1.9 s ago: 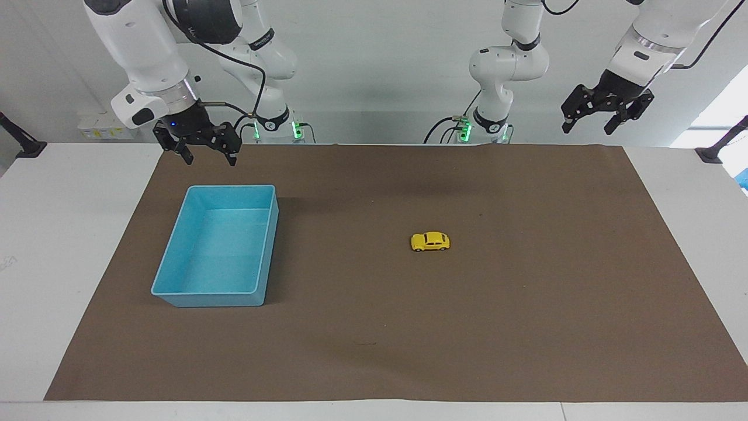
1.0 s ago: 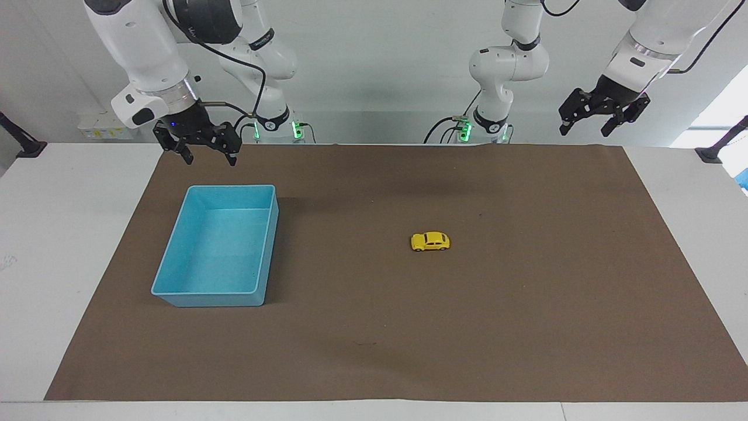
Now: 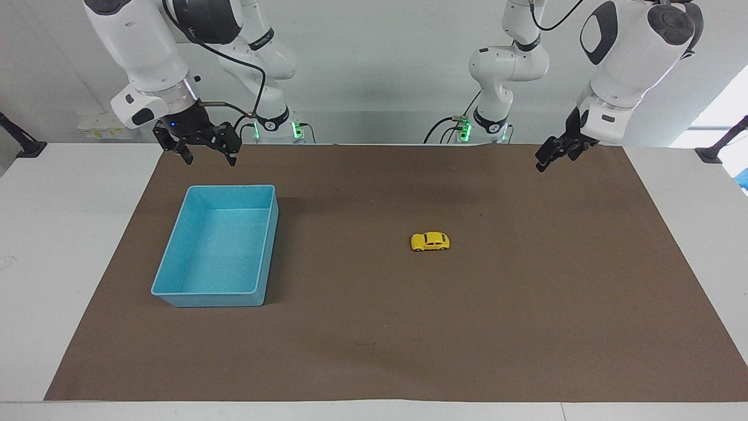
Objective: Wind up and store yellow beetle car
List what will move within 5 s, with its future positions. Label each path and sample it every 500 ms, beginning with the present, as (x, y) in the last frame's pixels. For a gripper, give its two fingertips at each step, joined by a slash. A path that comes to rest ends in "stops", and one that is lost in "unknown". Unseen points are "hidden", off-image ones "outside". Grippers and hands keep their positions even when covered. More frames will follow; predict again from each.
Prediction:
yellow toy beetle car: (430, 241) (430, 241) (430, 241) (430, 241) (430, 241) (430, 241) (430, 241) (430, 241) (429, 241) (433, 242) (449, 243)
robot's left gripper: (542, 170)/(571, 158) (539, 185)/(560, 167) (530, 201)/(534, 175) (505, 222)/(494, 194) (472, 243)/(458, 215) (439, 251)/(428, 224) (433, 250)/(423, 224) (436, 249)/(427, 229) (431, 246)/(427, 235) (433, 247)/(429, 235) (455, 248)/(449, 237)

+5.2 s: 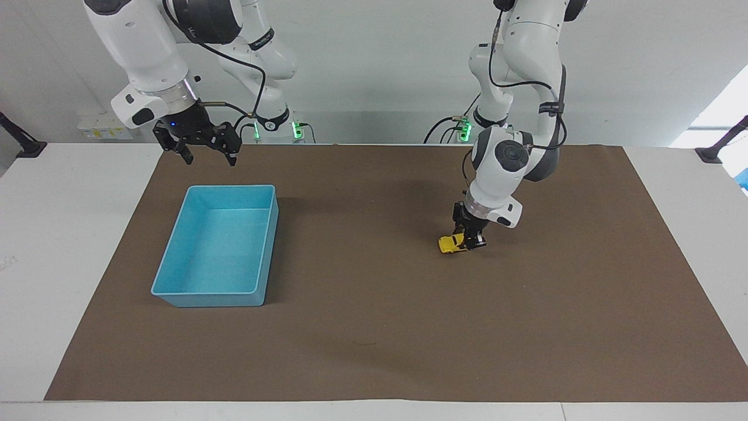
yellow toy beetle car: (457, 243) (464, 243) (441, 247) (372, 259) (297, 273) stops
robot's left gripper: (463, 249)/(457, 237) (471, 249)/(465, 238) (480, 258)/(467, 231) (482, 259)/(468, 232) (486, 261)/(477, 232) (488, 255)/(487, 227) (509, 243)/(517, 218) (517, 225)/(542, 212) (532, 201)/(565, 197) (546, 173)/(585, 172) (549, 157)/(588, 157)
robot's right gripper: (192, 161)/(232, 163) (192, 161)/(232, 163) (192, 161)/(232, 163) (192, 161)/(232, 163) (192, 161)/(232, 163) (192, 161)/(232, 163) (192, 161)/(232, 163) (191, 162)/(232, 162) (205, 162)/(245, 163) (220, 155)/(252, 168) (233, 153)/(255, 173)

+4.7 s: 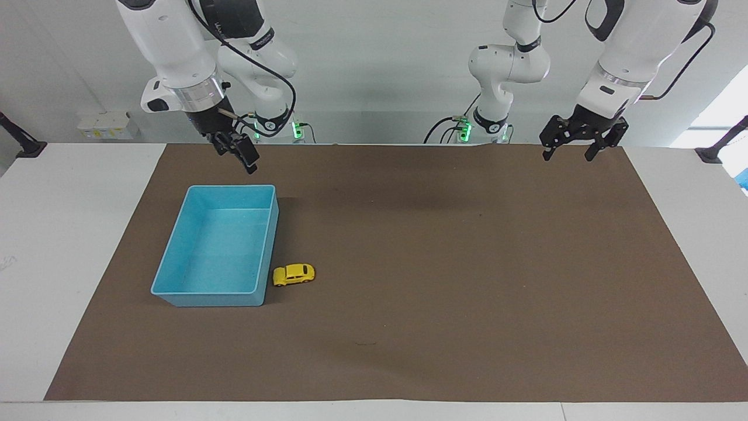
yellow toy beetle car: (293, 275) (293, 275) (293, 275) (293, 275) (293, 275) (293, 275) (293, 275) (294, 274) (296, 268) (304, 261) (303, 241)
robot's left gripper: (549, 158)/(588, 158) (549, 156)/(588, 157) (559, 144)/(599, 146) (562, 143)/(603, 145) (562, 143)/(603, 145) (562, 143)/(603, 145) (562, 143)/(602, 145) (573, 143)/(613, 144) stops
robot's right gripper: (224, 153)/(251, 170) (244, 151)/(260, 175) (269, 174)/(275, 203) (280, 208)/(283, 237) (283, 227)/(280, 256) (290, 245)/(290, 274) (289, 255)/(294, 283) (290, 254)/(294, 282) (299, 261)/(301, 274) (305, 256)/(308, 270) (304, 232)/(311, 245)

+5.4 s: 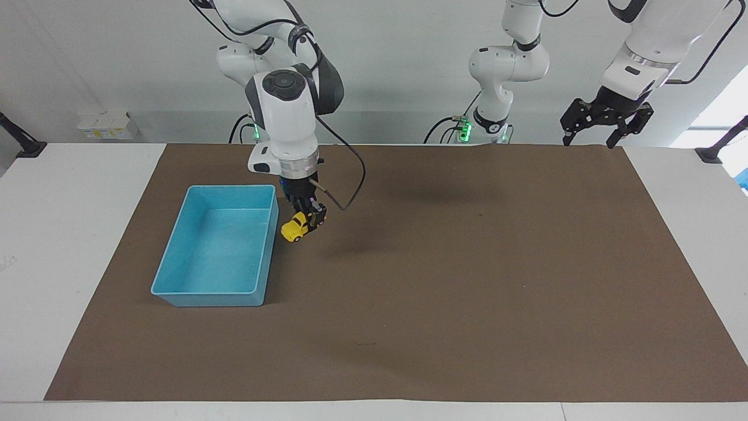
yellow toy beetle car: (298, 226) (291, 215) (259, 218) (228, 220) (217, 221) (219, 226) (226, 234) (229, 241) stops
robot's right gripper: (301, 218)/(311, 229) (290, 206)/(305, 214) (255, 209)/(272, 213) (221, 213)/(239, 215) (209, 214)/(227, 216) (214, 221)/(231, 223) (220, 229)/(236, 230) (224, 239)/(239, 240) (225, 241)/(240, 242) (216, 239)/(246, 241) (205, 231)/(238, 234)

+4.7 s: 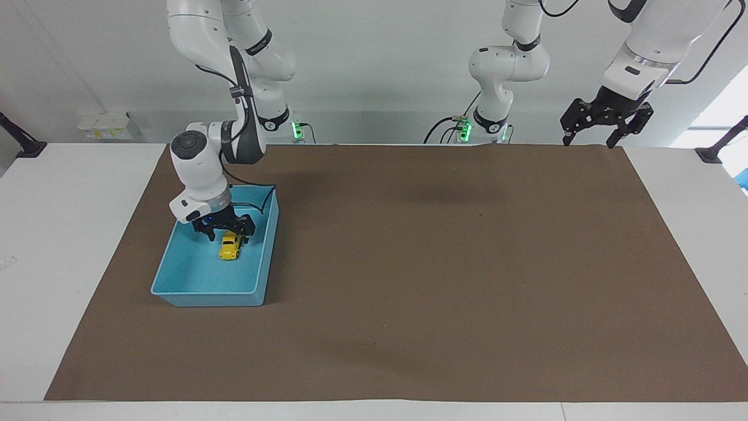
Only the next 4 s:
robot's right gripper: (213, 239)/(245, 241) (200, 226)/(235, 229) (185, 208)/(223, 212) (175, 187)/(215, 192) (170, 180)/(211, 184) (170, 179)/(211, 182) (168, 163)/(209, 167) (168, 161)/(209, 163) (167, 157)/(209, 159)

